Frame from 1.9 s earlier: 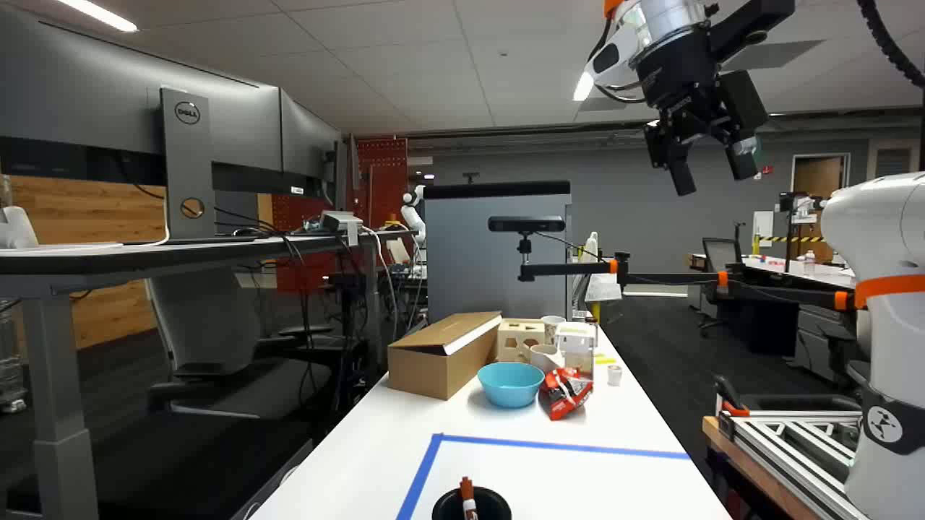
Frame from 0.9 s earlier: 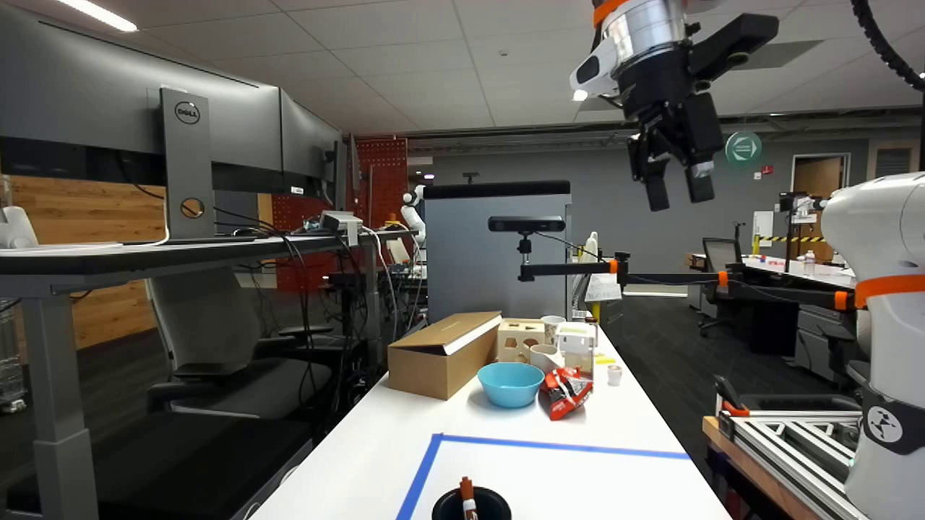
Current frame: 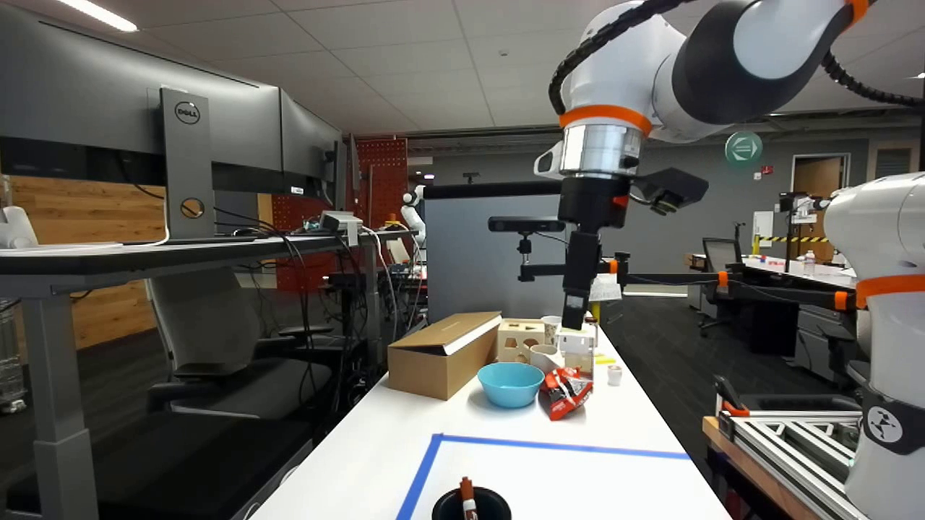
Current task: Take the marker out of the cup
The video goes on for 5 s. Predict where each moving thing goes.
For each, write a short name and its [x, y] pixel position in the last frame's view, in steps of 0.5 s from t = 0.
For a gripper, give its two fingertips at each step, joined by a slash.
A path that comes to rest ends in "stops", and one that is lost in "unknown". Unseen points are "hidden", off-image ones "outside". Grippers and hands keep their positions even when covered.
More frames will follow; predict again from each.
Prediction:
gripper: [577, 312]/[572, 328] [564, 334]/[556, 354] [538, 331]/[523, 347] [527, 353]/[509, 373] [510, 378]/[490, 403] [494, 401]/[471, 433] [486, 422]/[462, 458] [486, 443]/[461, 484] [481, 452]/[455, 494] [477, 466]/[451, 510] [468, 476]/[448, 510]

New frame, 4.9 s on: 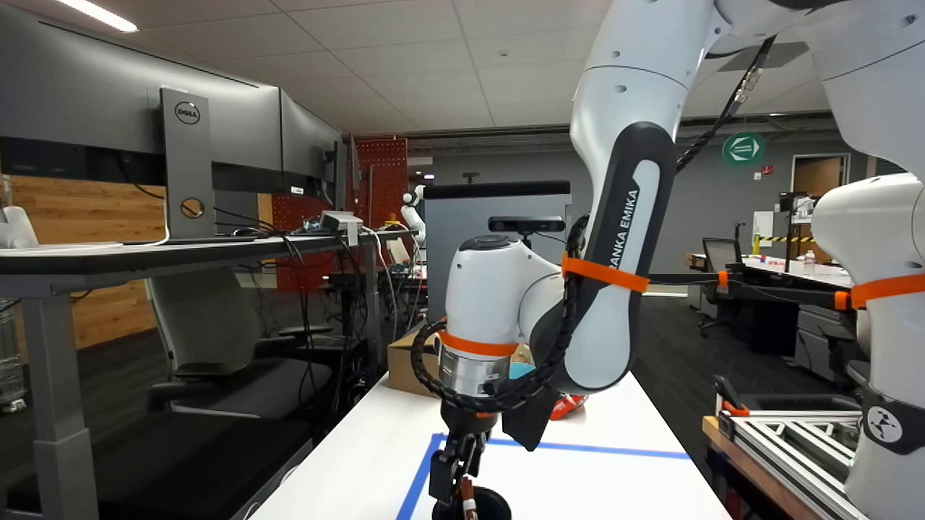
red-brown marker: [471, 514] [470, 514] [468, 514] [471, 513] [470, 513] [463, 488] [457, 455] [477, 428] [500, 417] [511, 444] [504, 464]
gripper: [470, 474]/[447, 512] [467, 476]/[449, 505] [467, 482]/[453, 505] [456, 486]/[450, 496] [453, 485]/[448, 494] [438, 462]/[432, 471] [437, 415]/[430, 422] [461, 381]/[455, 387] [484, 385]/[478, 391] [495, 412]/[489, 418] [486, 432]/[481, 438]

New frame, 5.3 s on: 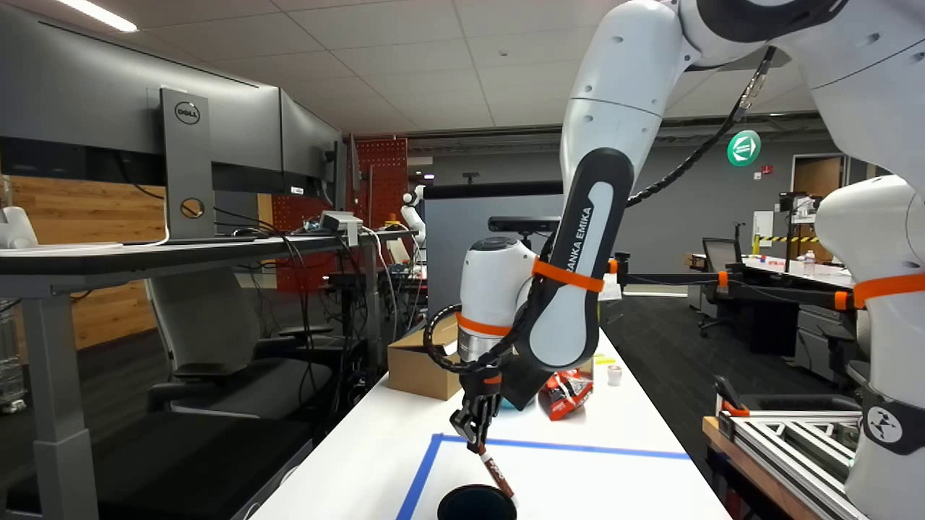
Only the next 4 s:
red-brown marker: [494, 471] [486, 475] [480, 482] [476, 490] stops
gripper: [479, 443]/[474, 449] [469, 450]/[463, 457] [465, 445]/[447, 466] [451, 425]/[421, 453] [463, 390]/[431, 414] [491, 371]/[457, 394] [502, 378]/[469, 405] [496, 369]/[460, 394] [495, 365]/[458, 387]

